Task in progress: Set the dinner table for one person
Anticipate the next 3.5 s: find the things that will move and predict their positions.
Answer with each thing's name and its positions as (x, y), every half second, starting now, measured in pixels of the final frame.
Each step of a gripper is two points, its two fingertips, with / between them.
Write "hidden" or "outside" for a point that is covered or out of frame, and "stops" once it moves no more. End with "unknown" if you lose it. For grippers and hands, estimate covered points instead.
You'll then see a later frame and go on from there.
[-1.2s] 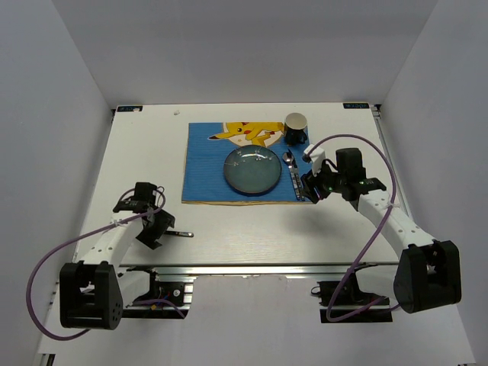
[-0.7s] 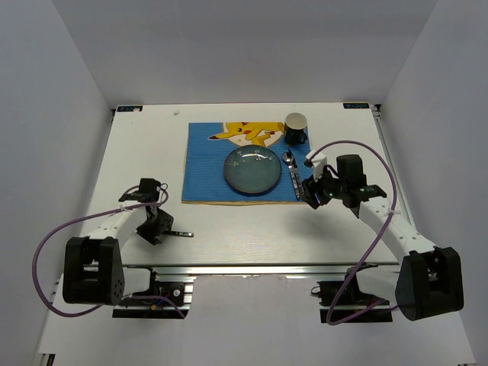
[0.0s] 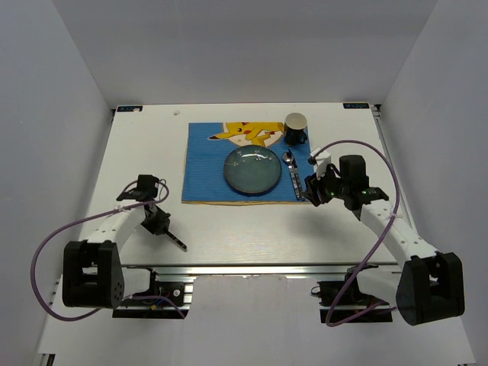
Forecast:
dark-handled fork: (165, 231) (185, 188) (202, 175) (210, 180) stops
robot's left gripper: (164, 231)/(165, 229) (189, 185)/(190, 183) (201, 174)/(204, 173) (206, 178)/(212, 177) (195, 172)/(214, 169) (181, 166)/(203, 161) (179, 170)/(200, 165) (179, 171)/(200, 165)
robot's right gripper: (304, 194)/(313, 186) (311, 186)/(311, 186) (314, 185)/(314, 185) (315, 185)/(315, 185) (309, 189)/(326, 176) (320, 172)/(342, 165) (327, 178)/(351, 174) (329, 184)/(354, 181)

